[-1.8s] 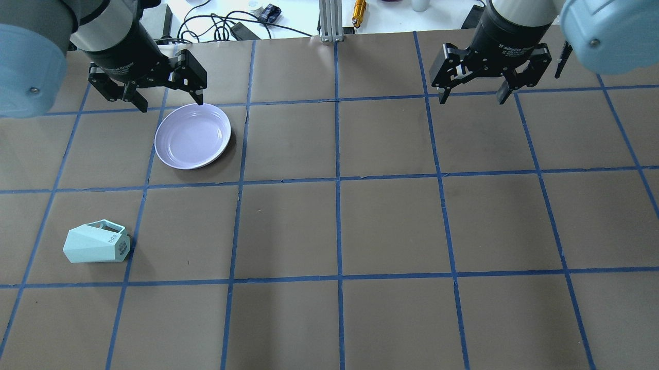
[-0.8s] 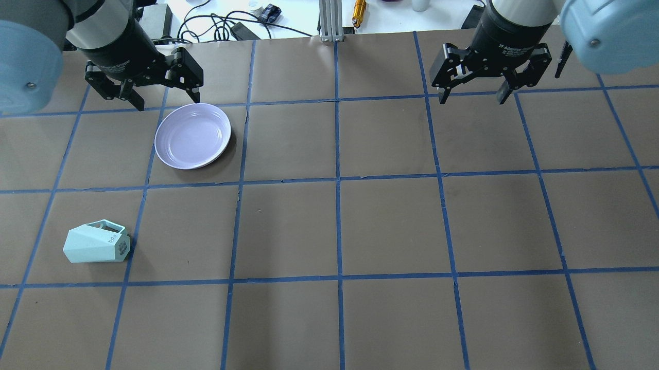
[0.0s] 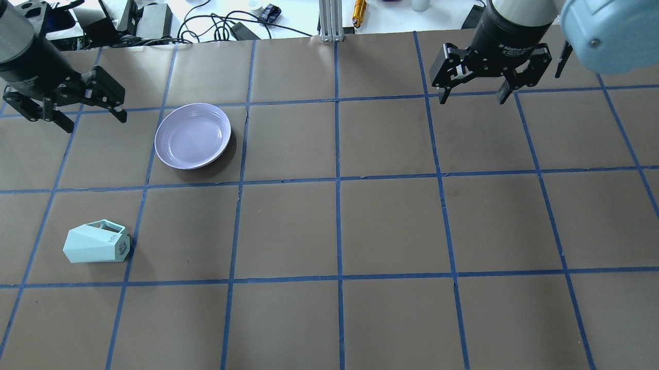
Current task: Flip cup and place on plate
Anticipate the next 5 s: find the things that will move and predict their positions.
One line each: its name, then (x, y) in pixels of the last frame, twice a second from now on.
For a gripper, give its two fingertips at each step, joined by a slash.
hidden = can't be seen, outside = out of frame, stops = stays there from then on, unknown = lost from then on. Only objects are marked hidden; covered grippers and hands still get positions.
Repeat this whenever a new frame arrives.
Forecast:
mint green faceted cup: (97, 243) (97, 243) (97, 243) (97, 243) (97, 243) (97, 243) (97, 243) (95, 245) (84, 240) (70, 221) (78, 195)
robot's left gripper: (76, 128)/(125, 119) (40, 157)/(82, 148) (33, 195)/(64, 181) (38, 221)/(60, 206) (52, 234)/(67, 220) (72, 245)/(80, 233) (83, 251)/(87, 240) (92, 250)/(93, 247) (86, 244)/(87, 243) (70, 221)/(71, 220) (82, 193)/(83, 191)

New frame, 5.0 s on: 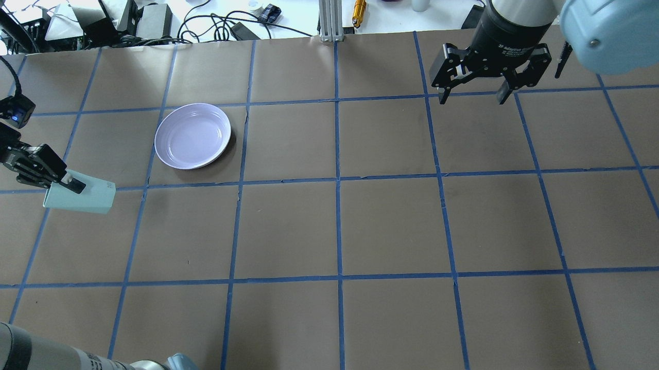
mint green faceted cup: (79, 193) (105, 168) (122, 146) (142, 133) (161, 126) (173, 125) (182, 126) (184, 128) stops
robot's left gripper: (84, 190)/(85, 189) (114, 165)/(116, 164) (134, 146)/(137, 145) (155, 137)/(158, 138) (173, 132)/(176, 133) (185, 130)/(187, 131) (190, 133)/(192, 134) (192, 136)/(194, 137) (190, 136)/(198, 140) (181, 125)/(204, 138) (170, 114)/(202, 127)

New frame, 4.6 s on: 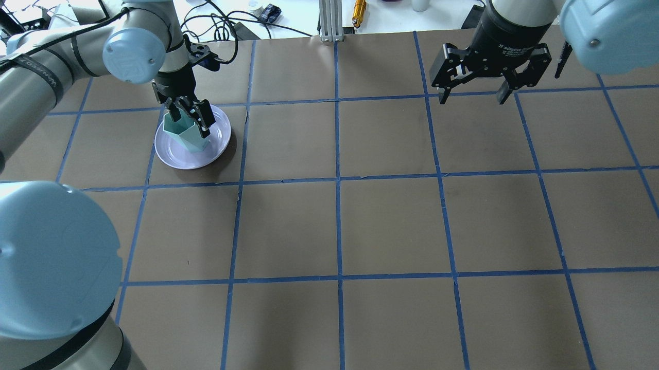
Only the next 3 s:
robot's left gripper: (178, 121)/(205, 136) (166, 112)/(200, 123) (156, 116)/(203, 121) (152, 146)/(205, 142) (154, 133)/(206, 124) (154, 119)/(206, 107) (154, 117)/(206, 108)

